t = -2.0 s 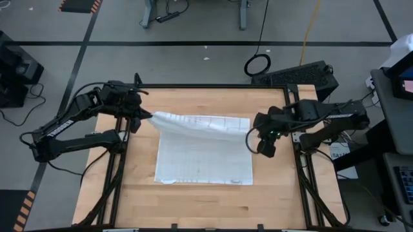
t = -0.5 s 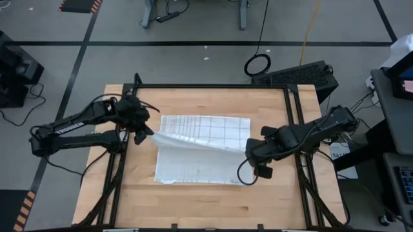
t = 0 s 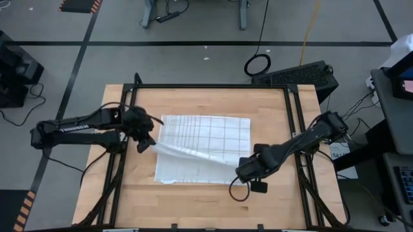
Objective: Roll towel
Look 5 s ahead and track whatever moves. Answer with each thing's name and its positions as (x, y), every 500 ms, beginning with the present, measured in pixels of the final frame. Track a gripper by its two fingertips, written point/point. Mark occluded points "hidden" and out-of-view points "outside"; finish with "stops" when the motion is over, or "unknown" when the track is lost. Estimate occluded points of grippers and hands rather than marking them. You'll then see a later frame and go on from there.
robot's left gripper: (155, 143)/(155, 143) (157, 148)/(157, 149) (157, 150)/(157, 150) (154, 154)/(154, 160) (153, 155)/(156, 163) (154, 153)/(156, 159) (157, 158)/(157, 161) (155, 157)/(156, 161) (153, 154)/(157, 161) (154, 154)/(158, 161) (160, 162)/(160, 163)
robot's right gripper: (259, 171)/(259, 171) (264, 175)/(264, 175) (255, 171)/(255, 171) (240, 177)/(240, 175) (248, 186)/(249, 181) (247, 189)/(247, 182) (246, 187)/(246, 185) (247, 187)/(247, 187) (251, 193)/(251, 186) (248, 192)/(248, 186) (251, 187)/(251, 186)

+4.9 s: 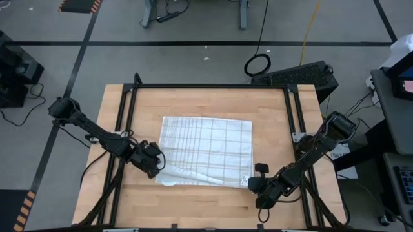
white checked towel: (205, 152) (206, 153) (206, 153) (206, 153) (209, 153) (212, 153) (213, 156) (213, 158) (214, 158) (216, 159) (213, 162)
robot's left gripper: (160, 160)/(161, 162) (161, 168)/(161, 168) (160, 161)/(163, 166) (160, 163)/(165, 169) (165, 171)/(165, 171) (174, 181)/(174, 181) (179, 201)/(179, 204) (180, 197)/(178, 207) (179, 154)/(181, 164) (178, 151)/(178, 153) (177, 174)/(178, 175)
robot's right gripper: (250, 188)/(250, 187) (255, 182)/(255, 182) (255, 180)/(255, 180) (255, 181)/(255, 181) (260, 173)/(260, 173) (267, 168)/(267, 168) (270, 173)/(270, 172) (277, 181)/(278, 175) (246, 170)/(249, 165) (239, 137)/(240, 137) (222, 121)/(222, 121)

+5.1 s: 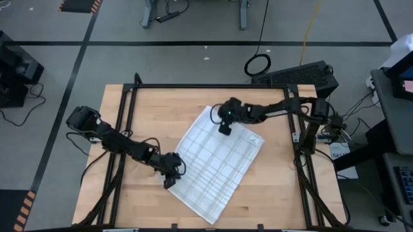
white checked towel: (212, 163) (208, 161) (205, 160) (207, 150) (212, 151) (212, 151) (212, 151) (210, 152) (210, 153) (209, 160) (210, 152)
robot's left gripper: (180, 177)/(180, 178) (175, 169)/(175, 170) (176, 169)/(175, 177) (177, 146)/(179, 153) (181, 161)/(182, 165) (181, 175)/(179, 184) (186, 187)/(183, 199) (183, 189)/(180, 202) (183, 191)/(183, 193) (182, 202)/(182, 202) (185, 182)/(185, 183)
robot's right gripper: (220, 117)/(220, 117) (229, 148)/(229, 148) (237, 150)/(238, 150) (235, 132)/(235, 132) (232, 130)/(232, 130) (249, 181)/(248, 178) (251, 196)/(248, 186) (245, 198)/(243, 190) (244, 193)/(244, 193) (246, 196)/(246, 196) (246, 179)/(246, 179)

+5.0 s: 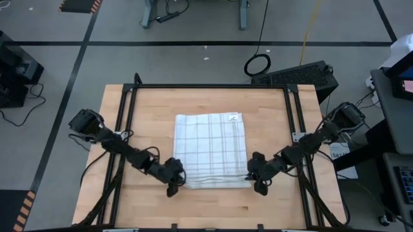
robot's left gripper: (185, 182)/(185, 183) (185, 175)/(187, 182) (186, 173)/(188, 180) (178, 164)/(180, 173) (188, 183)/(187, 195) (187, 174)/(188, 184) (188, 172)/(188, 184) (187, 176)/(187, 181) (187, 181)/(187, 181) (188, 177)/(188, 178) (185, 176)/(186, 180)
robot's right gripper: (246, 179)/(246, 179) (241, 170)/(242, 164) (241, 186)/(240, 177) (236, 184)/(237, 174) (235, 181)/(236, 176) (235, 180)/(235, 179) (234, 182)/(234, 181) (234, 185)/(234, 184) (242, 189)/(240, 180) (233, 189)/(233, 179) (228, 181)/(228, 181)

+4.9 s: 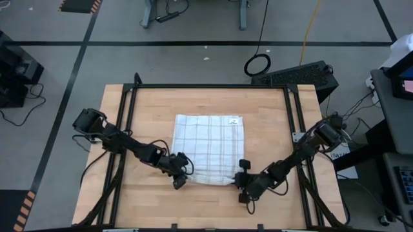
white checked towel: (208, 150) (206, 150) (206, 148) (204, 150) (202, 150) (200, 149) (198, 148) (197, 145) stops
robot's left gripper: (185, 176)/(186, 178) (185, 174)/(185, 185) (186, 173)/(187, 189) (188, 179)/(188, 180) (186, 176)/(186, 176) (184, 175)/(185, 176) (181, 173)/(182, 180) (191, 170)/(191, 184) (194, 166)/(195, 177) (194, 168)/(194, 172) (194, 172)/(195, 174)
robot's right gripper: (229, 182)/(229, 181) (228, 180)/(228, 180) (227, 178)/(227, 178) (229, 181)/(229, 179) (231, 186)/(230, 174) (222, 177)/(222, 170) (220, 176)/(220, 176) (217, 170)/(217, 170) (218, 170)/(218, 169) (220, 168)/(220, 164) (222, 181)/(220, 169)

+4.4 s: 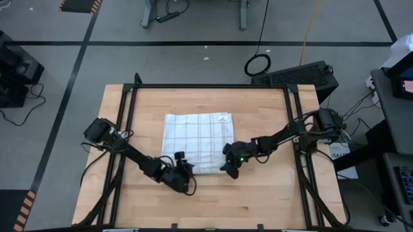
robot's left gripper: (193, 165)/(194, 173) (194, 171)/(194, 173) (194, 169)/(195, 171) (191, 166)/(191, 171) (192, 158)/(191, 171) (190, 158)/(191, 168) (191, 161)/(191, 162) (192, 164)/(192, 165) (191, 160)/(191, 162) (192, 154)/(193, 166) (191, 150)/(193, 162)
robot's right gripper: (220, 170)/(220, 168) (224, 179)/(222, 167) (219, 174)/(219, 164) (217, 166)/(218, 166) (217, 161)/(218, 161) (220, 161)/(220, 161) (223, 158)/(222, 152) (223, 168)/(222, 159) (221, 157)/(221, 152) (225, 155)/(225, 155) (225, 151)/(225, 151)

